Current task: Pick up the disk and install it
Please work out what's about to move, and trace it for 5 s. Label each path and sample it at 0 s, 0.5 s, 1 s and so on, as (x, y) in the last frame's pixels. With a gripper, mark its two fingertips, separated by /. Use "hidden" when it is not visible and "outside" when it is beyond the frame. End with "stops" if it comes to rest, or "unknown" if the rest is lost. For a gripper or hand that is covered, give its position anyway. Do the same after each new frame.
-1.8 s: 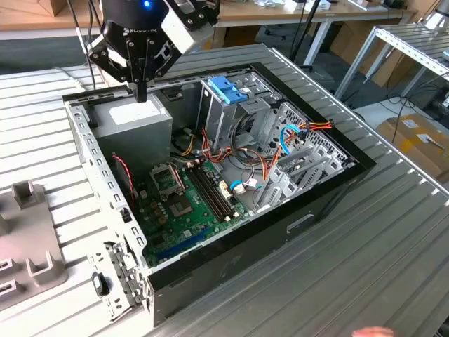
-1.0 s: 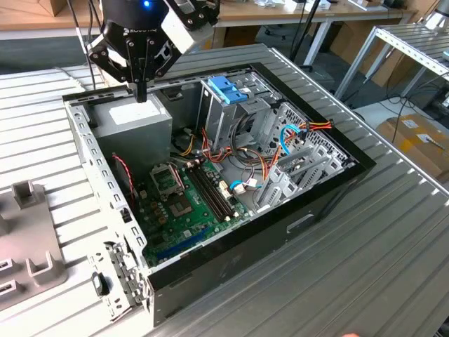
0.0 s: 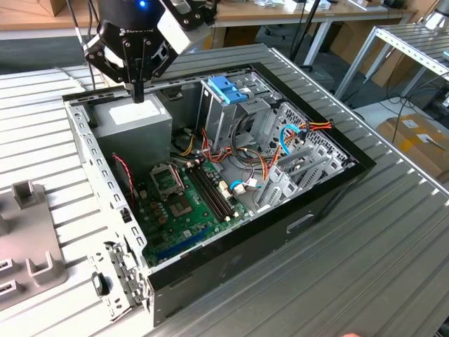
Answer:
gripper: (142, 102)/(141, 102) (138, 103)/(138, 103) (135, 103)/(135, 103) (131, 104)/(131, 104) (126, 105)/(126, 105) (120, 107)/(119, 107) (118, 107)/(117, 107) (117, 107)/(117, 107) (116, 108)/(115, 108) (113, 108)/(113, 108) (109, 109)/(109, 109)

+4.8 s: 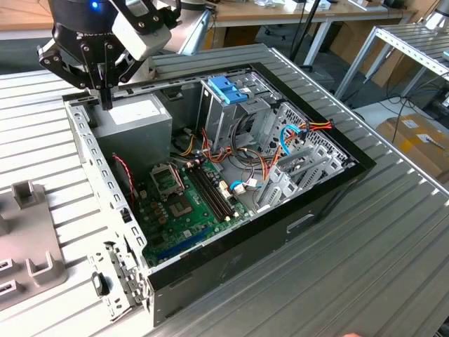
gripper: (111, 109)/(111, 109) (107, 110)/(107, 110) (106, 110)/(106, 110) (105, 110)/(105, 110) (105, 110)/(105, 110) (104, 110)/(103, 110) (102, 111)/(102, 111) (101, 111)/(101, 111) (101, 111)/(100, 111) stops

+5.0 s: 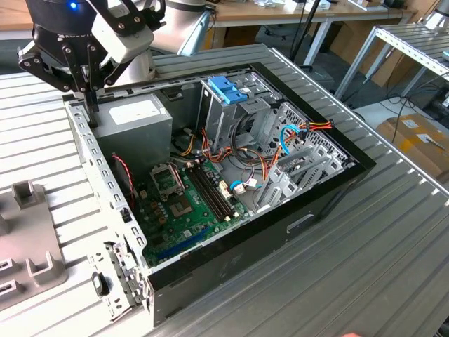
gripper: (98, 112)/(97, 112) (97, 112)/(97, 112) (95, 112)/(94, 112) (93, 113)/(92, 113) (91, 113)/(91, 113) (90, 113)/(90, 113) (89, 114)/(89, 114) (89, 114)/(88, 114) stops

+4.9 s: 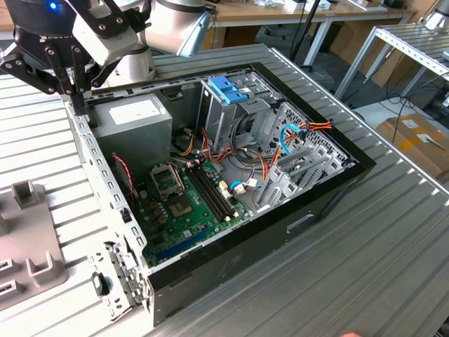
gripper: (86, 114)/(85, 114) (84, 115)/(84, 115) (82, 115)/(81, 115) (79, 116)/(79, 116) (76, 116)/(76, 116) (76, 116)/(75, 116) (76, 116)/(75, 116) (74, 115)/(73, 115) (71, 114)/(71, 114) (69, 114)/(68, 114) (64, 114)/(63, 114)

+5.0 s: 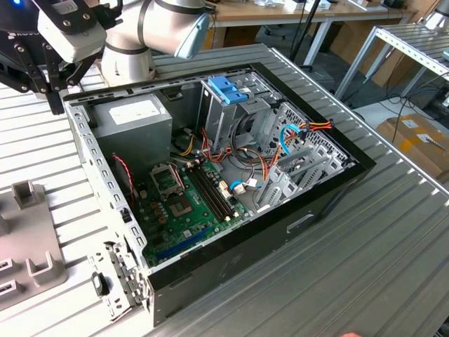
gripper: (64, 114)/(63, 114) (58, 114)/(57, 114) (51, 115)/(51, 115) (46, 115)/(45, 115) (41, 116)/(41, 116) (36, 116)/(35, 116) (30, 117)/(29, 117) (23, 118)/(23, 118) (17, 118)/(17, 118) (11, 119)/(10, 119) outside

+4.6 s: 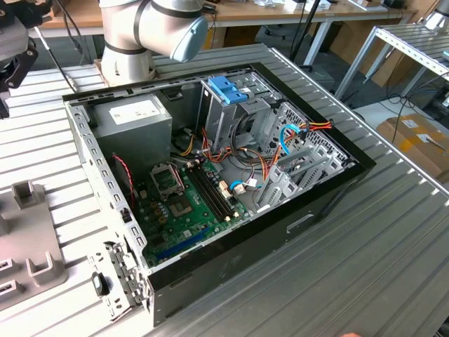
gripper: (8, 119)/(8, 119) outside outside outside outside outside outside stops

